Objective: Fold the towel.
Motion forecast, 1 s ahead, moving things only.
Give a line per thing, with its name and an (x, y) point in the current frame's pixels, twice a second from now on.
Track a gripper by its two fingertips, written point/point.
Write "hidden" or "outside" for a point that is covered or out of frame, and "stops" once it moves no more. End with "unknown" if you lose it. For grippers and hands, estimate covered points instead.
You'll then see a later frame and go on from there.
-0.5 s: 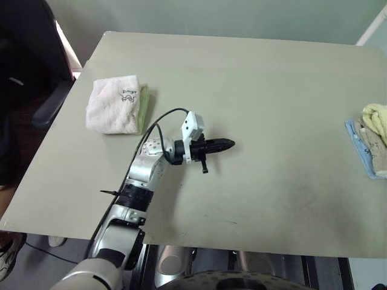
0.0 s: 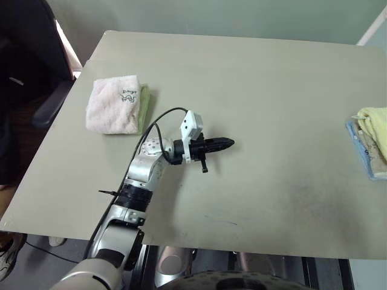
left gripper: (234, 141)/(234, 143) (232, 144)/(232, 148) (226, 134)/(230, 158)

